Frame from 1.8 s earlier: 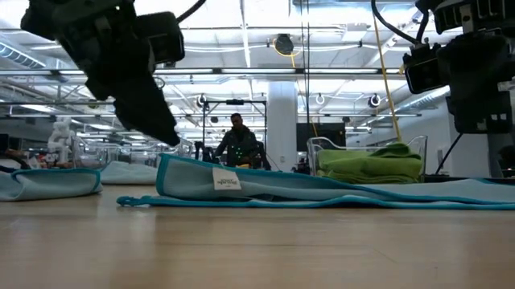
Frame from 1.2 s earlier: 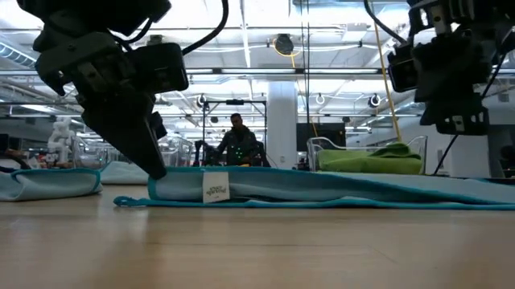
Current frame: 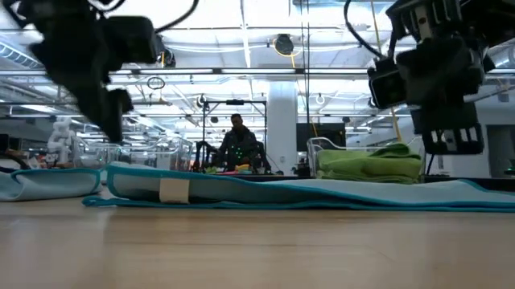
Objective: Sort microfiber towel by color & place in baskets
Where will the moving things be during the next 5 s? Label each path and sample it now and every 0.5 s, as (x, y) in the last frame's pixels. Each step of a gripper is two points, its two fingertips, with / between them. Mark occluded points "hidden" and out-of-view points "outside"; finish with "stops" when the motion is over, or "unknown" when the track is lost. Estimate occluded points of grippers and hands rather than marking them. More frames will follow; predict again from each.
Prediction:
light blue towel with teal trim: (304, 193) (304, 194) (306, 195) (316, 195) (320, 195) (320, 195) (320, 195) (320, 195) (320, 195) (315, 194) (315, 188)
robot's left gripper: (120, 143)/(105, 122) (232, 134)/(232, 127) (207, 205)/(207, 204) (232, 135)/(232, 135) (220, 154)/(223, 148) (217, 159)/(218, 147) (207, 187)/(209, 179) (199, 194)/(200, 185) (191, 201)/(189, 192) (191, 198)/(191, 198) (217, 158)/(217, 158)
robot's right gripper: (412, 108)/(420, 132) (384, 165)/(385, 169) (422, 214)/(422, 214) (395, 164)/(395, 164) (404, 147)/(404, 147) (421, 107)/(421, 107) (406, 111)/(406, 111) (401, 110)/(401, 110) (401, 109)/(401, 109) (358, 96)/(358, 96) (248, 92)/(251, 105)

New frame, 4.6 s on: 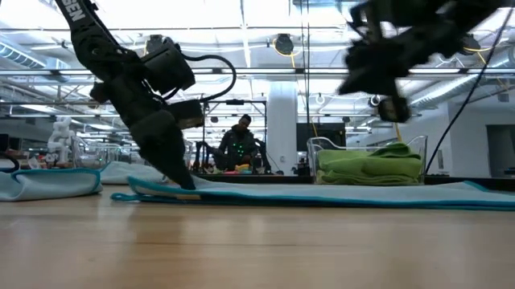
light blue towel with teal trim: (314, 194) (315, 187) (316, 182) (316, 181) (314, 180) (314, 180) (315, 180) (313, 170) (311, 154) (305, 132) (292, 100)
robot's left gripper: (194, 191)/(194, 190) (220, 155)/(220, 154) (236, 134)/(236, 133) (236, 133)/(236, 133) (236, 124)/(237, 119) (198, 133)/(204, 119) (172, 181)/(175, 167) (179, 201)/(181, 193) (198, 150)/(198, 150) (236, 16)/(236, 15) outside
robot's right gripper: (338, 92)/(338, 93) (240, 102)/(243, 118) (241, 132)/(237, 146) (231, 131)/(230, 134) (232, 132)/(231, 132) (234, 132)/(234, 132) (234, 131)/(234, 131) (234, 132)/(234, 132) (243, 113)/(243, 113) (273, 12)/(273, 12) outside

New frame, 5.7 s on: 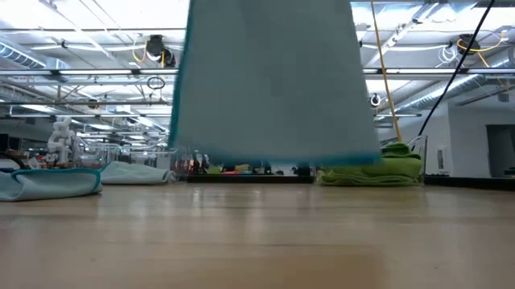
light blue towel with teal trim: (274, 56) (295, 80) (315, 60) (279, 120) (281, 136) (282, 151) (283, 167) (283, 166) (283, 166) (281, 168) (277, 170)
robot's left gripper: outside outside outside outside (256, 99)/(256, 99) (260, 123)/(260, 123) (251, 114)/(251, 114) (244, 115)/(244, 115) (234, 126)/(234, 125) (219, 142)/(219, 141) (211, 146)/(211, 145)
robot's right gripper: outside outside outside outside (318, 94)/(318, 94) (322, 117)/(322, 117) (314, 107)/(314, 107) (316, 114)/(316, 114) (323, 111)/(323, 111) (330, 126)/(330, 126) (336, 128)/(336, 128)

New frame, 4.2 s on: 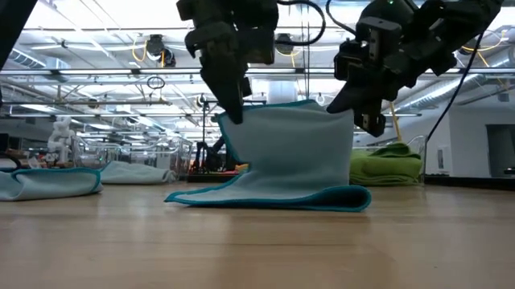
light blue towel with teal trim: (283, 165) (280, 170) (276, 170) (276, 161) (270, 165) (253, 178) (251, 181) (256, 176) stops
robot's left gripper: (234, 123)/(234, 123) (221, 140)/(220, 139) (207, 147)/(206, 146) (208, 119)/(208, 119) (199, 125)/(198, 124) (180, 142)/(179, 142) (200, 129)/(200, 128) (227, 107)/(227, 107) (244, 105)/(244, 104) (243, 105)/(243, 104) (244, 111)/(244, 111)
robot's right gripper: (329, 116)/(329, 116) (333, 129)/(333, 129) (333, 125)/(333, 125) (331, 116)/(331, 116) (337, 116)/(337, 116) (348, 123)/(348, 128) (335, 107)/(333, 115) (303, 111)/(303, 128) (309, 87)/(305, 107) (226, 124)/(233, 119) (244, 165)/(253, 152)

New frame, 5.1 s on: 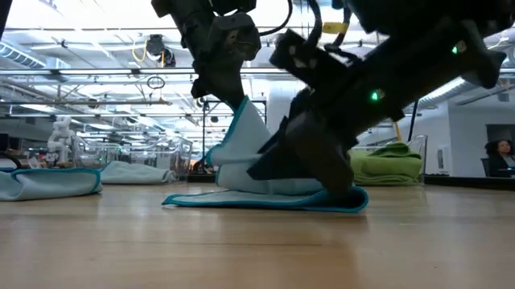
light blue towel with teal trim: (259, 177) (261, 177) (264, 175) (293, 161) (317, 154) (330, 154) (339, 155) (344, 154) (348, 154) (352, 154) (340, 155)
robot's left gripper: (243, 112)/(244, 111) (244, 112)/(244, 112) (241, 114)/(241, 113) (222, 84)/(222, 83) (243, 82)/(243, 82) (284, 63)/(284, 63) (280, 76)/(281, 75) (256, 88)/(256, 88) (254, 110)/(254, 110) (298, 63)/(298, 63) (291, 73)/(291, 73)
robot's right gripper: (249, 173)/(259, 157) (240, 178)/(248, 165) (246, 162)/(246, 161) (302, 96)/(302, 96) (356, 71)/(356, 71) (350, 82)/(350, 82) (367, 76)/(367, 76) (376, 82)/(376, 82) (371, 113)/(371, 113) (384, 90)/(384, 90) (366, 79)/(366, 79)

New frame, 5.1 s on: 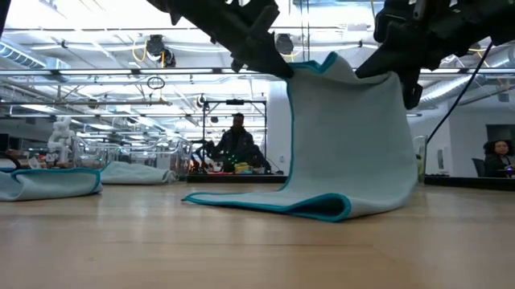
light blue towel with teal trim: (336, 156) (334, 162) (338, 165) (335, 176) (333, 188) (330, 200) stops
robot's left gripper: (290, 74)/(290, 73) (279, 88)/(279, 88) (261, 106)/(261, 105) (249, 124)/(249, 124) (244, 123)/(244, 123) (236, 125)/(234, 121) (226, 128)/(234, 114) (267, 70)/(276, 48) (280, 84)/(281, 68) (302, 141)/(298, 127) (321, 178)/(318, 171)
robot's right gripper: (361, 80)/(361, 80) (358, 94)/(358, 94) (365, 107)/(365, 107) (360, 126)/(360, 126) (377, 124)/(375, 128) (406, 79)/(393, 125) (452, 63)/(444, 114) (437, 96)/(449, 128) (414, 138)/(456, 173) (387, 144)/(437, 178) (439, 139)/(489, 177)

